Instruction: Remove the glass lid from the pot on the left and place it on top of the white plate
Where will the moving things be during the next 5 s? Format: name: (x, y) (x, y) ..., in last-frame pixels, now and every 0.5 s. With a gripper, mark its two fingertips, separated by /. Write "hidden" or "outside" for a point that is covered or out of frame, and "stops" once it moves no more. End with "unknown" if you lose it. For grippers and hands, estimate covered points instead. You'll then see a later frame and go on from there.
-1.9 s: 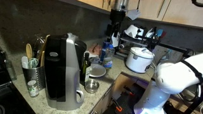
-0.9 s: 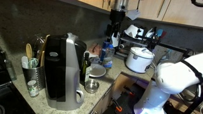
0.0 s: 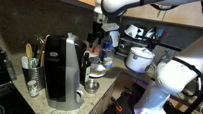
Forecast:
gripper: (99, 44)/(91, 47) (89, 45)/(80, 46) (82, 48)/(72, 48) (75, 52)/(65, 52) (72, 53)/(62, 54) (72, 55)/(62, 56) (70, 57)/(66, 58) (69, 58)/(67, 58) (69, 57)/(67, 57) (69, 54)/(67, 54) (71, 51)/(70, 51)

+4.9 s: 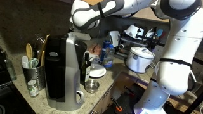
glass lid: hidden (82, 52) (89, 53) (93, 54) (95, 58) (96, 63) (97, 67) (99, 70) (100, 73) (105, 77) hidden
gripper: (71, 51)/(69, 51) (79, 49)/(77, 49) (87, 49)/(86, 49) (92, 49)/(91, 49) (95, 53)/(94, 53) (96, 57)/(95, 57) (97, 62)/(96, 62) (97, 63)/(96, 63) (98, 63)/(95, 63) (100, 62)/(92, 62) (98, 61)/(89, 62)

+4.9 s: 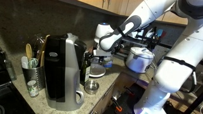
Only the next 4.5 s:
gripper: (99, 61)/(90, 61) (95, 61)/(86, 62) (93, 55)/(83, 56) (93, 51)/(83, 52) stops

